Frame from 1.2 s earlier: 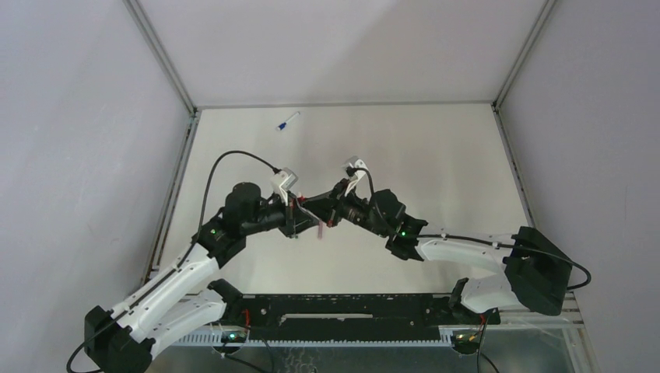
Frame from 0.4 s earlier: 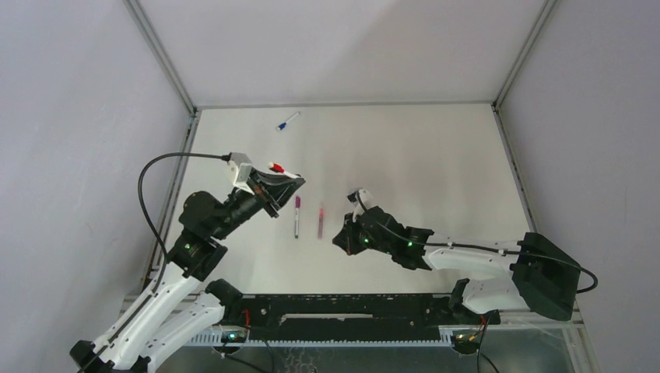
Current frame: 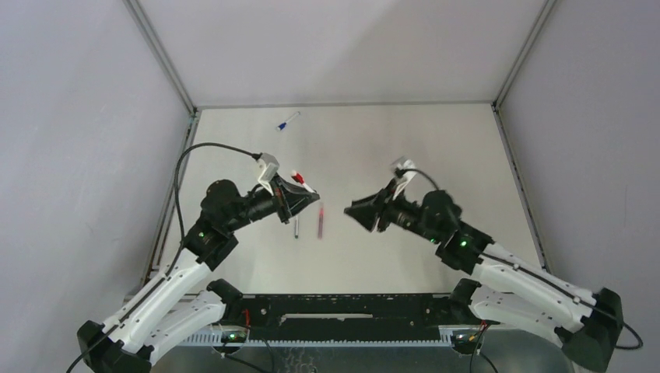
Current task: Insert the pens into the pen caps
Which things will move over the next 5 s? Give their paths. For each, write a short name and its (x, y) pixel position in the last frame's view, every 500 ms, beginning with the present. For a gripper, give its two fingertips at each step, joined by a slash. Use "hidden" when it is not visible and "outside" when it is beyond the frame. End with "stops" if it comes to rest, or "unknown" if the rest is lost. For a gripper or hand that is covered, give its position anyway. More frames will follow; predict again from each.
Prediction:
white pen with red cap: (303, 182) (329, 214) (329, 215) (329, 216) (331, 209) (329, 207) (327, 208) (323, 214) (328, 198) hidden hidden
robot's left gripper: (318, 194)/(318, 194) (338, 230)/(338, 230) (338, 231)/(338, 231) (337, 233)/(337, 233) (331, 219)/(333, 222) (333, 217)/(335, 220) (329, 221)/(329, 221) (323, 228)/(323, 228) (328, 212)/(328, 212) (357, 230)/(357, 230) (346, 236)/(357, 239)
robot's right gripper: (345, 210)/(351, 204) (328, 206)/(334, 195) (321, 211)/(326, 199) (320, 208)/(320, 208) (327, 193)/(327, 193) (326, 191)/(326, 191) (327, 196)/(327, 196) (321, 205)/(321, 205) (421, 123)/(440, 111) (422, 179)/(442, 173) (429, 186)/(452, 178)

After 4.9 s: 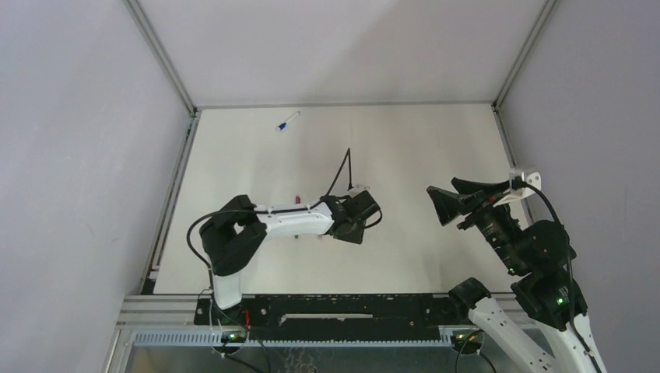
robot's left gripper: (347, 236)/(357, 239) (301, 156)/(325, 158) (276, 121)/(296, 125) (266, 102)/(285, 105) (265, 123)/(286, 126) (260, 123)/(283, 125) (272, 119)/(293, 113) (271, 127)/(292, 120) (273, 121)/(293, 118) (278, 130)/(279, 129) (254, 114)/(282, 113)
robot's right gripper: (430, 185)/(452, 178) (417, 187)/(443, 177) (391, 188)/(413, 174) (373, 186)/(393, 174) (365, 185)/(384, 174) (361, 182)/(380, 172) (357, 180)/(376, 171) (357, 180)/(375, 172) (357, 180)/(375, 172) (357, 182)/(375, 173) (376, 174)/(400, 168)

